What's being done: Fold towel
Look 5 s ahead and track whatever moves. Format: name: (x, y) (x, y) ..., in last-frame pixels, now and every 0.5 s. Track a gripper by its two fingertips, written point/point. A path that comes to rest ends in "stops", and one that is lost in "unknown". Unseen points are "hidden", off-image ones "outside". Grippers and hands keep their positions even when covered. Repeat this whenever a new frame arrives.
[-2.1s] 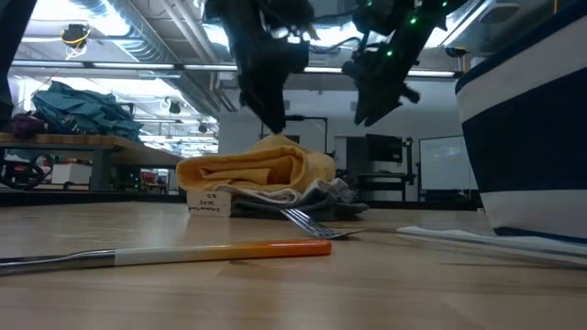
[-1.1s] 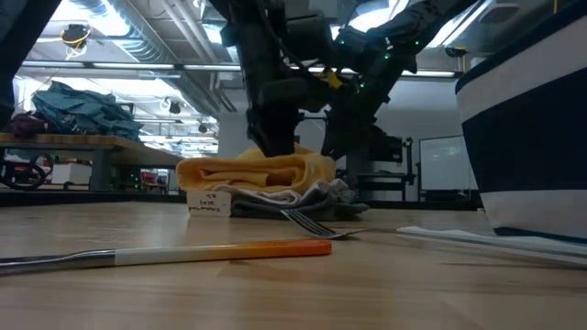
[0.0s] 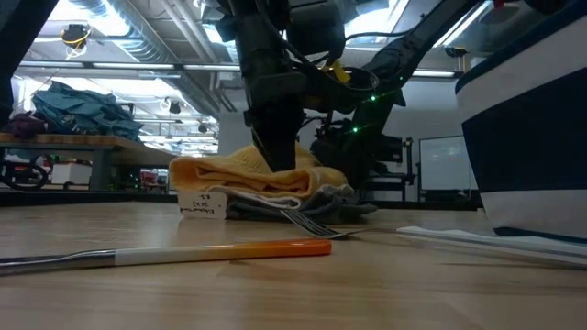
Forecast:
yellow towel: (258, 173) (255, 171) (255, 170) (255, 170) (254, 167) (254, 167) (254, 168) (253, 170) (251, 171) (257, 173) (273, 175)
white towel: (263, 197) (261, 197) (261, 197) (261, 197) (261, 197) (261, 196) (261, 196) (261, 196) (263, 194) (273, 194) (290, 198)
dark grey towel: (298, 207) (297, 207) (297, 207) (297, 207) (297, 207) (297, 207) (297, 207) (297, 207) (298, 208) (304, 208) (314, 209)
robot's left gripper: (285, 185)/(287, 183) (285, 147)/(288, 142) (237, 101)/(236, 93) (213, 109)/(213, 104) (216, 52)/(223, 48) (221, 124)/(229, 122) (215, 161)/(225, 159) (212, 166)/(222, 164) (211, 181)/(221, 180) (202, 198)/(213, 196) (235, 169)/(246, 163)
robot's right gripper: (330, 203)/(339, 204) (301, 162)/(310, 166) (293, 143)/(302, 149) (287, 140)/(296, 147) (284, 137)/(293, 145) (271, 124)/(278, 133) (269, 124)/(276, 129) (260, 127)/(267, 134) (261, 186)/(270, 187) (254, 194)/(263, 195) (251, 153)/(259, 156)

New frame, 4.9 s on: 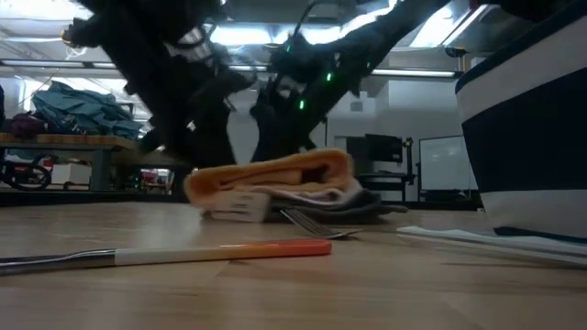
yellow towel: (270, 175) (284, 175) stops
white towel: (287, 197) (298, 199) stops
robot's left gripper: (220, 181)/(231, 177) (284, 119)/(294, 109) (289, 122)/(300, 113) (317, 172)/(329, 164) (318, 188)/(330, 179) (321, 173)/(334, 161) (326, 84)/(335, 68) (288, 28)/(294, 11) (265, 32)/(269, 22) (260, 28)/(264, 19) (234, 61)/(239, 53)
robot's right gripper: (251, 174)/(260, 176) (280, 118)/(287, 123) (318, 152)/(324, 154) (318, 154)/(324, 153) (316, 183)/(323, 182) (315, 191)/(322, 192) (283, 126)/(291, 131) (308, 106)/(313, 112) (289, 105)/(296, 110) (296, 92)/(303, 98) (372, 84)/(377, 89)

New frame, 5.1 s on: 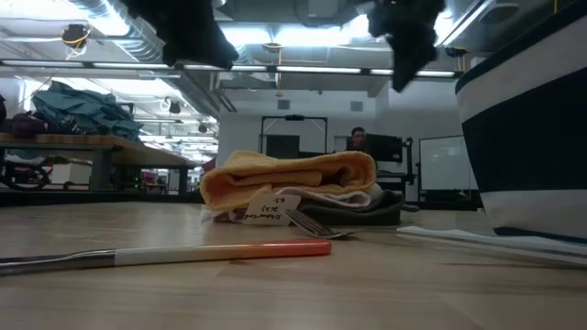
yellow towel: (286, 177) (286, 177) (286, 177) (286, 177) (286, 177) (286, 177) (286, 177) (286, 177) (286, 177) (291, 176) (317, 172)
white towel: (301, 201) (301, 201) (301, 201) (301, 201) (301, 201) (301, 201) (301, 201) (301, 201) (301, 201) (304, 201) (321, 201)
dark grey towel: (323, 212) (323, 212) (323, 212) (323, 212) (323, 212) (323, 212) (323, 212) (323, 212) (323, 212) (325, 212) (338, 213)
robot's left gripper: (232, 66)/(237, 59) (220, 107)/(230, 101) (221, 156)/(233, 151) (221, 158)/(231, 154) (211, 173)/(224, 169) (186, 183)/(201, 179) (185, 183)/(198, 180) (189, 180)/(199, 179) (185, 182)/(197, 180) (197, 220)/(210, 219) (244, 218)/(258, 213)
robot's right gripper: (388, 88)/(392, 91) (415, 127)/(424, 131) (398, 155)/(407, 159) (392, 157)/(402, 161) (392, 160)/(403, 166) (386, 195)/(395, 197) (371, 195)/(379, 198) (360, 189)/(369, 191) (360, 189)/(370, 192) (367, 222)/(378, 224) (352, 217)/(363, 222)

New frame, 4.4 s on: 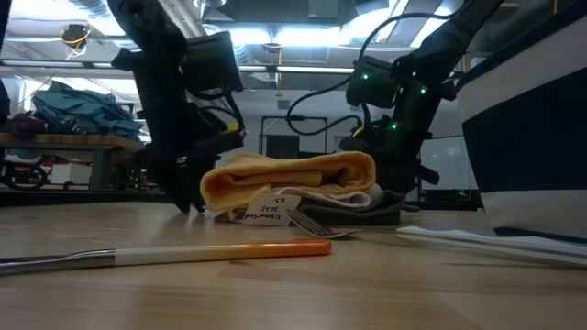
yellow towel: (286, 177) (312, 173) (338, 169) (356, 161) (362, 160) (353, 157) (334, 152) (315, 143) (298, 134) (285, 146) (274, 157)
white towel: (301, 201) (318, 201) (335, 201) (351, 199) (360, 198) (352, 194) (330, 188) (311, 177) (295, 168) (281, 179) (274, 188)
dark grey towel: (323, 212) (335, 213) (348, 213) (365, 213) (365, 215) (359, 214) (350, 211) (338, 205) (324, 199) (313, 205) (309, 208)
fork with white handle: (435, 236) (434, 236) (434, 236) (427, 237) stops
robot's left gripper: (185, 212)/(198, 212) (244, 218)/(257, 213) (257, 214)/(271, 206) (288, 220)/(303, 208) (308, 206)/(321, 193) (301, 211)/(314, 199) (296, 212)/(309, 201) (300, 197)/(310, 186) (310, 176)/(311, 176) (298, 187)/(303, 182) (256, 217)/(270, 209)
robot's right gripper: (366, 219)/(377, 221) (352, 218)/(363, 222) (351, 217)/(362, 222) (336, 209)/(347, 219) (321, 205)/(326, 210) (331, 212)/(333, 214) (331, 213)/(332, 214) (326, 204)/(327, 204) (322, 194)/(323, 194) (328, 201)/(329, 202) (341, 211)/(342, 212)

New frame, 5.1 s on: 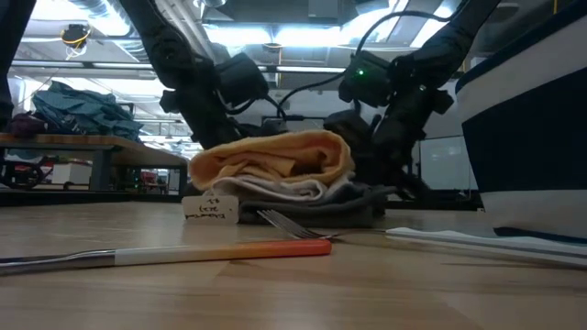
yellow towel: (272, 159) (292, 160) (318, 157) (359, 132) (374, 69) (390, 14) hidden hidden hidden hidden hidden
white towel: (272, 190) (296, 192) (323, 193) (360, 179) (376, 112) (382, 49) hidden hidden (527, 5) (533, 12) (540, 20)
dark grey towel: (308, 209) (325, 211) (345, 212) (366, 205) (365, 150) (379, 86) (402, 23) (430, 10) (469, 9) (497, 22) (521, 38)
robot's left gripper: (256, 217)/(268, 210) (255, 221)/(260, 218) (293, 218)/(298, 214) (313, 195)/(316, 191) (333, 142)/(333, 142) (349, 78)/(349, 78) outside outside outside outside outside
robot's right gripper: (347, 214)/(347, 215) (357, 221)/(358, 221) (331, 216)/(332, 217) (321, 206)/(322, 207) (335, 158)/(336, 159) (336, 100)/(337, 101) (342, 14)/(342, 15) outside outside outside outside

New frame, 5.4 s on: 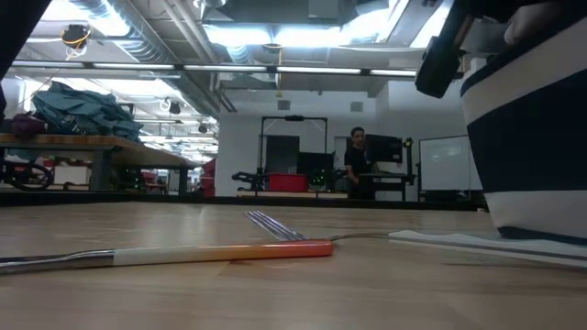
yellow towel: hidden hidden hidden (544, 15) (559, 22) (571, 27) hidden hidden hidden hidden hidden
white towel: (546, 27) (550, 33) (554, 39) (557, 43) hidden hidden hidden hidden hidden hidden hidden
dark grey towel: (541, 50) (543, 57) (544, 64) (546, 69) hidden hidden hidden hidden hidden hidden hidden
blue and white striped basket: (541, 138) (547, 140) (553, 142) (556, 143) (550, 141) stops
robot's left gripper: outside outside (585, 65)/outside (576, 62)/outside (536, 61)/(560, 40) (513, 64)/(525, 53) (461, 45)/(467, 40) (437, 67)/(443, 62) (421, 79)/(427, 74) (412, 0)/outside outside

